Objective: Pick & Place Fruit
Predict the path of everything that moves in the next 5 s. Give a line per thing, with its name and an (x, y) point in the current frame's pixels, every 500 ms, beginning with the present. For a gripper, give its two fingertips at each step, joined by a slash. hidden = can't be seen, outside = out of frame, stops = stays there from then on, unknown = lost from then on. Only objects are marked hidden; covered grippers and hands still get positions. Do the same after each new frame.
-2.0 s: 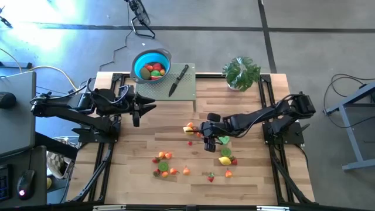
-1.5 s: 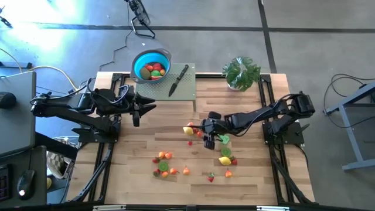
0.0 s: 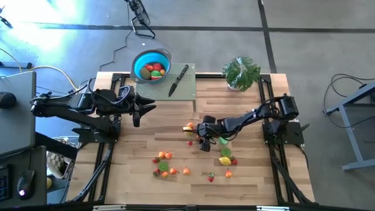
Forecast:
small orange-red fruit: (199, 137) (199, 138) (198, 135) (197, 121) (200, 111) stops
robot's left gripper: (155, 101)/(156, 106) (155, 101)/(156, 106) (155, 102)/(156, 106) (157, 103)/(158, 107) (174, 106)/(176, 108) (191, 108)/(192, 108) (196, 109)/(196, 109) (196, 110)/(196, 110) (201, 113)/(201, 113) (202, 111)/(202, 112) (203, 114)/(203, 115)
robot's right gripper: (197, 140)/(198, 132) (197, 139)/(198, 134) (197, 139)/(197, 134) (196, 124)/(197, 119) (198, 114)/(199, 109) (199, 116)/(200, 111) stops

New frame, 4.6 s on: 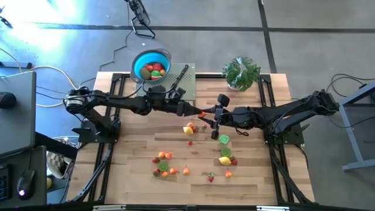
robot's left gripper: (202, 112)/(202, 113) (203, 113)/(203, 114) (205, 114)/(205, 116) (208, 115)/(209, 117) stops
robot's right gripper: (199, 117)/(200, 112) (199, 117)/(200, 112) (199, 118)/(200, 113) (199, 117)/(200, 112) (199, 117)/(200, 112) (199, 117)/(200, 111) (199, 117)/(200, 111) (198, 118)/(200, 112) (199, 121)/(202, 109) (208, 116)/(211, 104) (216, 115)/(219, 104)

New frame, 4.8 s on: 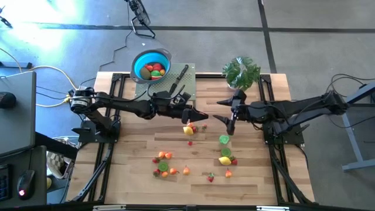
small orange-red fruit: hidden hidden (204, 111) (200, 85) (172, 70) hidden hidden hidden hidden hidden hidden
robot's left gripper: (208, 117)/(208, 118) (208, 117)/(208, 118) (209, 111)/(209, 112) (204, 85)/(204, 86) (174, 68)/(178, 69) (161, 63)/(165, 63) (154, 62)/(158, 63) (155, 63)/(159, 64) (156, 60)/(163, 62) (165, 58)/(167, 59) (171, 66)/(173, 67)
robot's right gripper: (213, 115)/(217, 103) (218, 120)/(220, 109) (223, 130)/(224, 121) (225, 130)/(226, 119) (224, 118)/(226, 108) (221, 108)/(225, 99) (218, 108)/(222, 99) (216, 110)/(220, 101) stops

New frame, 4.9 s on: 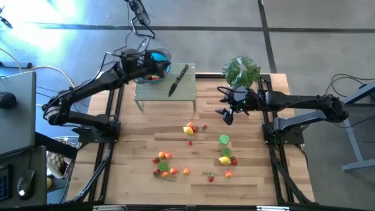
robot's left gripper: (169, 62)/(171, 63) (178, 94)/(180, 96) (173, 117)/(176, 119) (177, 132)/(179, 135) (172, 148)/(174, 151) (170, 154)/(171, 155) (157, 155)/(157, 155) (154, 164)/(154, 164) (153, 164)/(153, 164) (151, 161)/(153, 164) (147, 157)/(155, 168)
robot's right gripper: (216, 110)/(220, 102) (216, 110)/(220, 102) (216, 110)/(220, 101) (216, 114)/(219, 105) (215, 114)/(219, 107) (212, 117)/(217, 111) (212, 122)/(216, 115) (212, 126)/(215, 118) stops

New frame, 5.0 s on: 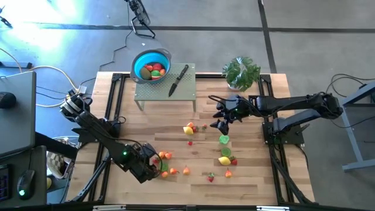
robot's left gripper: (147, 157)/(155, 168) (147, 158)/(155, 166) (148, 161)/(157, 169) (149, 158)/(158, 164) (153, 156)/(163, 161) (151, 157)/(161, 163) stops

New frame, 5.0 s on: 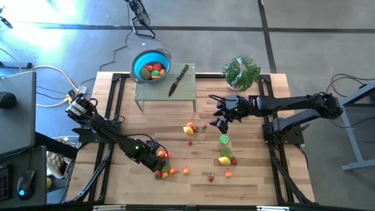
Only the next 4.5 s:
robot's left gripper: (151, 158)/(159, 162) (153, 158)/(158, 161) (153, 159)/(157, 161) (151, 158)/(155, 161) (154, 155)/(157, 158) (157, 134)/(159, 137) (157, 96)/(160, 99) (153, 71)/(157, 73) (149, 64)/(154, 65) (148, 64)/(153, 65)
robot's right gripper: (210, 123)/(213, 115) (210, 123)/(213, 115) (210, 123)/(213, 115) (210, 123)/(213, 115) (210, 123)/(213, 115) (210, 120)/(214, 112) (207, 116)/(212, 109) (205, 107)/(209, 98) (206, 100)/(211, 92) (209, 91)/(215, 85)

